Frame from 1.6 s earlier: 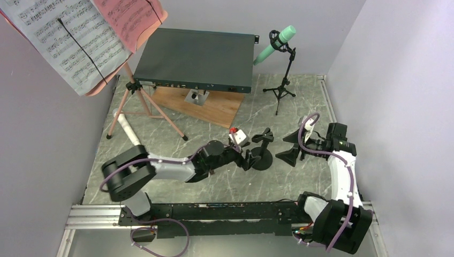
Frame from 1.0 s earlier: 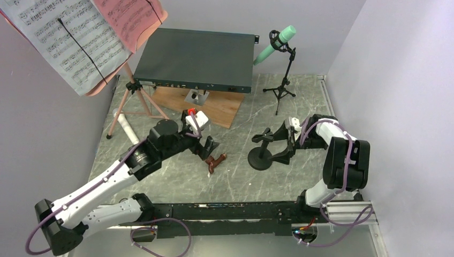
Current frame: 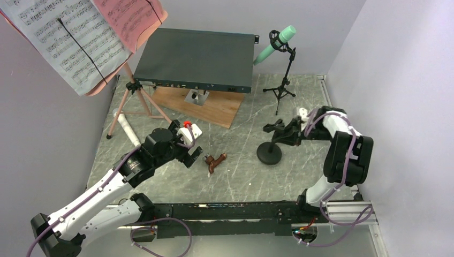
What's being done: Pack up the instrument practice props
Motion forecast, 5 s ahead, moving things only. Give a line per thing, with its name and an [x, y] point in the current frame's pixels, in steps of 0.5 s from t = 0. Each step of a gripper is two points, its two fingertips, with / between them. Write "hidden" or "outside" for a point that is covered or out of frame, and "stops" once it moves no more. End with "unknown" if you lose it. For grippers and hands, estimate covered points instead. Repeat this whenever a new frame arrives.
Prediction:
black round-base microphone stand: [271, 144] [294, 127] [309, 105] [313, 85] [315, 81] stops
black tripod stand with shock mount: [282, 71] [282, 71] [282, 71] [282, 71] [282, 71] [282, 71] [282, 71] [281, 71] [279, 79] [278, 110] [271, 136]
mint green microphone: [275, 45] [275, 45] [275, 45] [275, 45] [275, 45] [275, 45] [275, 45] [273, 46] [271, 52] [266, 85] [261, 121]
robot's left gripper: [185, 134]/[200, 151] [184, 134]/[199, 152] [185, 134]/[199, 152] [185, 137]/[198, 154] [185, 137]/[199, 154] [187, 137]/[200, 155] [186, 136]/[200, 155] [186, 136]/[200, 154] [186, 136]/[199, 154] [188, 136]/[201, 155] [210, 133]/[221, 152]
robot's right gripper: [273, 139]/[274, 136] [305, 116]/[306, 113] [312, 96]/[315, 96] [317, 74]/[320, 74] [310, 76]/[324, 76] [310, 84]/[328, 79] [283, 75]/[296, 66] [279, 70]/[286, 66] [281, 73]/[282, 73] [280, 106]/[280, 105] [274, 133]/[275, 131]

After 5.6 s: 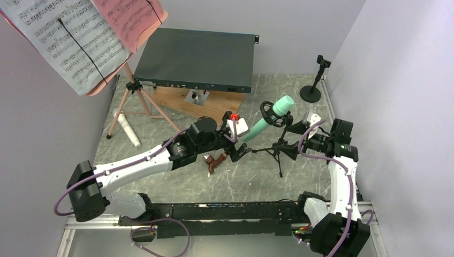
mint green microphone: [270, 118] [271, 117] [274, 110] [282, 100] [286, 95] [288, 89] [308, 65] [325, 54] [307, 95] [296, 101] [284, 100]
robot's left gripper: [242, 127]/[251, 148] [248, 121]/[257, 137] [259, 124]/[262, 130] [268, 118]/[271, 124] [272, 117]/[275, 123] [269, 112]/[279, 125] [245, 115]/[258, 135] [222, 127]/[235, 148] [208, 144]/[217, 165] [206, 142]/[215, 163] [205, 142]/[213, 163]
robot's right gripper: [277, 146]/[284, 129] [291, 131]/[301, 111] [286, 122]/[294, 104] [282, 101]/[289, 89] [275, 99]/[280, 89] [278, 89]/[280, 84] [298, 63]/[302, 57] [317, 47]/[324, 41] [298, 95]/[304, 93] [290, 101]/[295, 100] [281, 92]/[286, 93]

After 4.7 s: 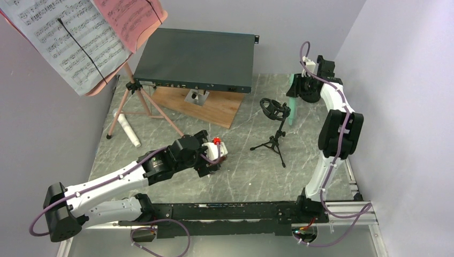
black tripod stand with shock mount: [274, 129] [274, 129] [274, 129] [274, 129] [274, 129] [274, 129] [274, 129] [274, 129] [274, 128] [262, 136] [258, 139]
mint green microphone: [293, 99] [278, 100] [263, 103] [249, 103] stops
robot's left gripper: [206, 142]/[214, 163] [205, 143]/[213, 164] [205, 143]/[213, 164] [204, 140]/[213, 162] [213, 154]/[224, 171] [240, 148]/[250, 166] [261, 135]/[270, 153] [271, 128]/[279, 143] [278, 133]/[280, 137] [268, 144]/[269, 146] [263, 149]/[264, 151]
robot's right gripper: [287, 95]/[292, 94] [273, 95]/[278, 95] [265, 95]/[272, 98] [266, 99]/[276, 100] [282, 116]/[296, 114] [295, 129]/[311, 125] [293, 135]/[306, 131] [292, 134]/[306, 131] [292, 135]/[305, 130] [284, 139]/[293, 133] [270, 145]/[272, 142]

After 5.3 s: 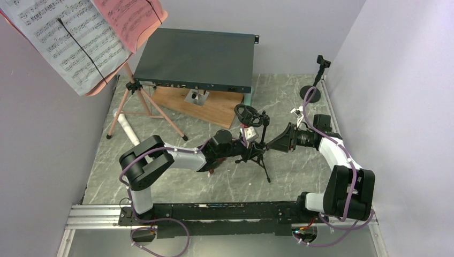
robot's right gripper: [267, 145]/[268, 143] [266, 147]/[266, 146] [268, 149]/[268, 146] [269, 157]/[272, 141] [267, 151]/[269, 147] [267, 149]/[268, 147] [267, 148]/[268, 147] [268, 149]/[268, 146] [267, 157]/[269, 141] [267, 152]/[271, 143] [268, 149]/[270, 145]

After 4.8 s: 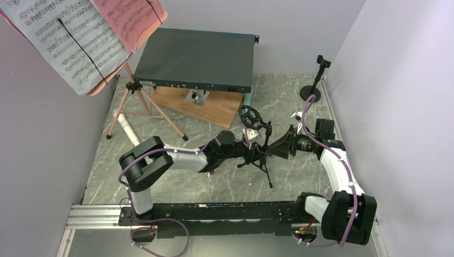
black tripod stand with shock mount: [258, 143] [258, 143] [258, 143] [258, 144] [258, 144] [257, 145] [257, 145] [260, 144] [273, 127] [286, 95] [285, 80]
robot's left gripper: [267, 152]/[268, 154] [268, 151]/[268, 153] [268, 154]/[269, 156] [268, 153]/[268, 155] [267, 154]/[268, 156] [267, 155]/[268, 157] [262, 156]/[265, 165] [253, 157]/[258, 171] [226, 145]/[236, 162] [197, 137]/[210, 154] [191, 136]/[204, 154]
robot's right gripper: [267, 150]/[270, 146] [269, 147]/[270, 145] [270, 153]/[271, 148] [265, 157]/[267, 141] [265, 154]/[265, 146] [265, 153]/[264, 150] [265, 155]/[264, 151] [266, 154]/[266, 150] [280, 136]/[281, 132] [288, 101]/[290, 99] [284, 83]/[287, 81]

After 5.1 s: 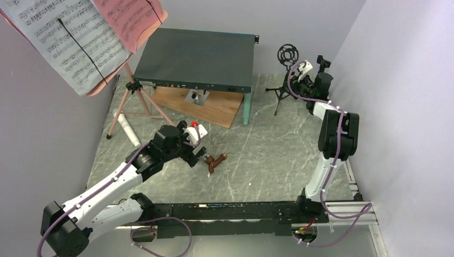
robot's left gripper: [190, 136]/[203, 153] [191, 137]/[204, 154] [186, 136]/[203, 148] [167, 131]/[188, 135] [129, 110]/[150, 106] [116, 97]/[135, 95] [114, 80]/[125, 81] [120, 75]/[130, 78] [118, 70]/[126, 72] [125, 62]/[130, 64] [127, 62]/[129, 63]
robot's right gripper: [284, 83]/[287, 81] [284, 93]/[299, 85] [280, 124]/[293, 111] [276, 145]/[288, 130] stops

